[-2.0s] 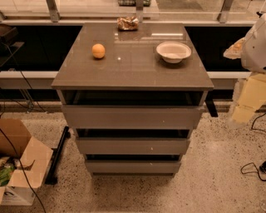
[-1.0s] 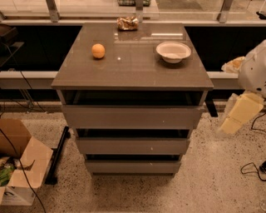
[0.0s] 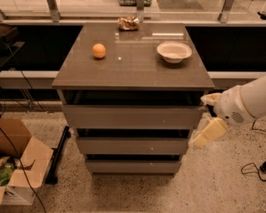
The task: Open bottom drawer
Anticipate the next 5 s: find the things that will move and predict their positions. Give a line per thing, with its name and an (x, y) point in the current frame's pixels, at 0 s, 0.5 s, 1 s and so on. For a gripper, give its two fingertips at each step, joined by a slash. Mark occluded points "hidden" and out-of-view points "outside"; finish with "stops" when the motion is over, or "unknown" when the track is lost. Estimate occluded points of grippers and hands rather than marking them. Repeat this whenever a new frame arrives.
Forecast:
robot gripper with yellow fingers: (192, 144)/(202, 99) (191, 148)/(202, 103) (182, 153)/(201, 109) (169, 162)/(192, 125) (161, 167)/(186, 135) (155, 170)/(181, 143) (153, 171)/(180, 146) (152, 175)/(176, 151) (150, 179)/(173, 156) (149, 182)/(172, 161) (147, 181)/(170, 163)

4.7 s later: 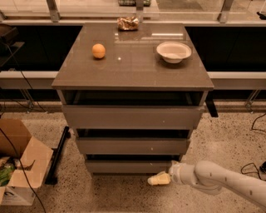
robot gripper with yellow fingers: (149, 182)/(172, 162) (146, 181)/(169, 163) (144, 177)/(166, 161) (143, 172)/(164, 158) (143, 170)/(162, 156) (146, 167)/(158, 158) (145, 168)/(160, 158) (144, 170)/(163, 157) (144, 169)/(162, 157) (146, 167)/(159, 158) (149, 164)/(155, 160)

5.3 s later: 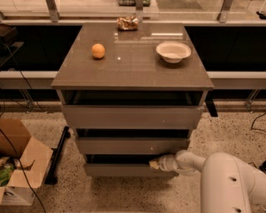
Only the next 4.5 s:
gray drawer: (133, 167) (133, 167) (133, 167) (133, 167) (133, 168) (133, 170) (133, 173) (133, 174) (133, 174) (133, 178)
robot gripper with yellow fingers: (150, 163)/(153, 160) (149, 165)/(155, 160) (145, 168)/(161, 158) (145, 179)/(159, 163) (148, 181)/(156, 168) (150, 180)/(156, 170) (147, 185)/(158, 171) (146, 186)/(159, 170) (147, 190)/(160, 173) (148, 198)/(162, 181)

